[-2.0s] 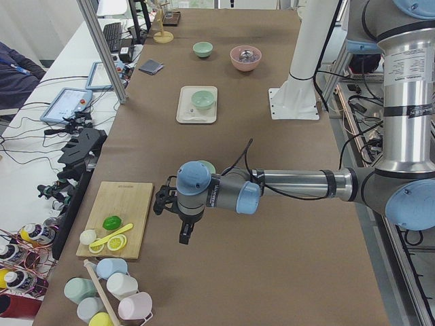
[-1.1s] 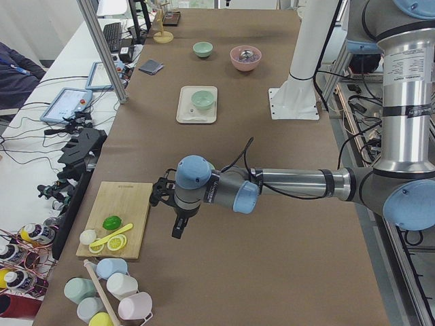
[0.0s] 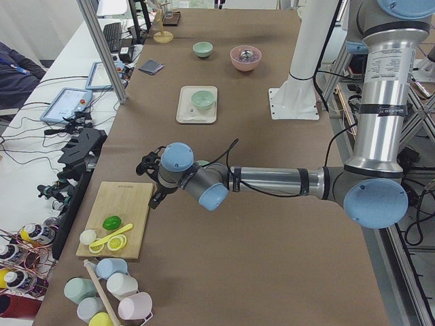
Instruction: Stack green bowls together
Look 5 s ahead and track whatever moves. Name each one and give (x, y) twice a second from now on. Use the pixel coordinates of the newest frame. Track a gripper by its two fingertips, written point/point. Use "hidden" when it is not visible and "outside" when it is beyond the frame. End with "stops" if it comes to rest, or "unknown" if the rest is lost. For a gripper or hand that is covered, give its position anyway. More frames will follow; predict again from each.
green bowl: (200, 174) (200, 174) (200, 174) (200, 174) (200, 171) (201, 164) (201, 141) (201, 117) (201, 95) stops
robot's left gripper: (155, 205)/(170, 187) (170, 191)/(178, 174) (180, 190)/(186, 174) (191, 192)/(195, 182) (195, 187)/(196, 184) (194, 177)/(195, 177) (188, 147)/(188, 146) (191, 114)/(192, 113) (199, 103)/(200, 103) stops
robot's right gripper: (220, 10)/(216, 5) (219, 21)/(217, 15) stops

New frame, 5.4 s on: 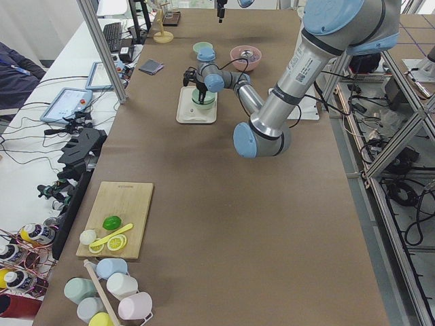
robot's left gripper: (201, 104)/(201, 104) (200, 105)/(200, 105) (199, 106)/(200, 106) (199, 107)/(199, 107) (198, 106)/(199, 104) (193, 108)/(197, 96) (170, 131)/(180, 118) (165, 176)/(177, 160) (171, 193)/(182, 175) (174, 198)/(185, 180) (176, 199)/(186, 181)
robot's right gripper: (220, 24)/(218, 18) (220, 24)/(218, 18) (220, 24)/(218, 18) (220, 24)/(218, 18) (220, 24)/(218, 18) (220, 24)/(218, 18) (216, 25)/(214, 19) (210, 34)/(209, 28) (206, 42)/(206, 36) (203, 45)/(203, 40) (203, 47)/(204, 43)

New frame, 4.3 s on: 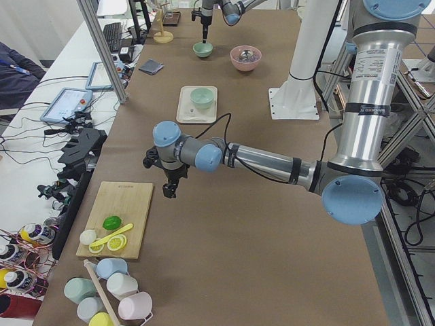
green bowl: (203, 50) (203, 50) (203, 50) (203, 50) (203, 50) (204, 51) (202, 58) (200, 64) (198, 71) (198, 80) (200, 88)
robot's left gripper: (173, 196)/(184, 179) (175, 199)/(186, 181) (176, 199)/(186, 181) (175, 199)/(186, 181) (175, 199)/(186, 181) (176, 199)/(186, 181) (176, 207)/(186, 188) (172, 228)/(184, 206) (174, 236)/(187, 213) stops
robot's right gripper: (204, 44)/(204, 38) (203, 46)/(203, 42) (204, 47)/(204, 44) (204, 46)/(204, 44) (204, 46)/(204, 44) (204, 45)/(204, 45) (201, 43)/(201, 42) (200, 48)/(200, 48) (203, 65)/(204, 65) (203, 81)/(204, 80) (206, 86)/(207, 85)

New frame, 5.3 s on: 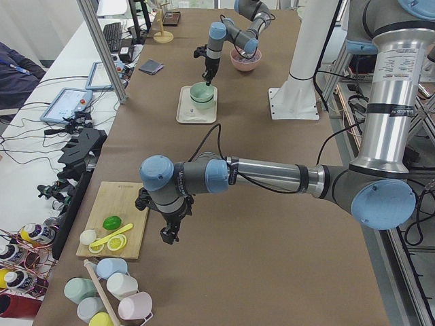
robot's left gripper: (177, 239)/(189, 216) (177, 240)/(189, 216) (177, 240)/(189, 216) (177, 240)/(189, 216) (177, 240)/(189, 216) (177, 240)/(189, 216) (177, 240)/(189, 216) (180, 242)/(192, 218) (182, 243)/(193, 220) (184, 244)/(195, 220) (191, 240)/(203, 218)
robot's right gripper: (207, 86)/(208, 86) (207, 87)/(208, 86) (207, 87)/(208, 87) (208, 88)/(208, 87) (208, 88)/(208, 88) (206, 90)/(206, 90) (206, 90)/(207, 89) (201, 82)/(205, 75) (198, 55)/(200, 47) (207, 30)/(206, 22) (220, 10)/(218, 3)

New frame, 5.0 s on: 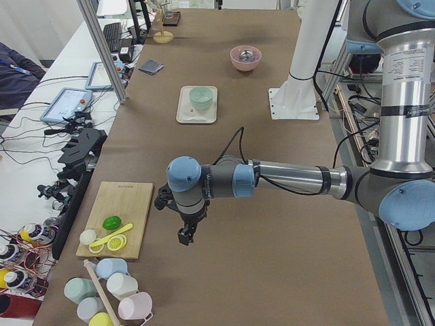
robot's left gripper: (190, 241)/(203, 218) (192, 242)/(205, 219) (192, 247)/(204, 224) (193, 249)/(205, 225) (193, 248)/(205, 224) (194, 249)/(206, 226) stops
robot's right gripper: (219, 11)/(217, 4) (231, 1)/outside (235, 1)/outside (230, 2)/outside (225, 6)/(223, 0) stops

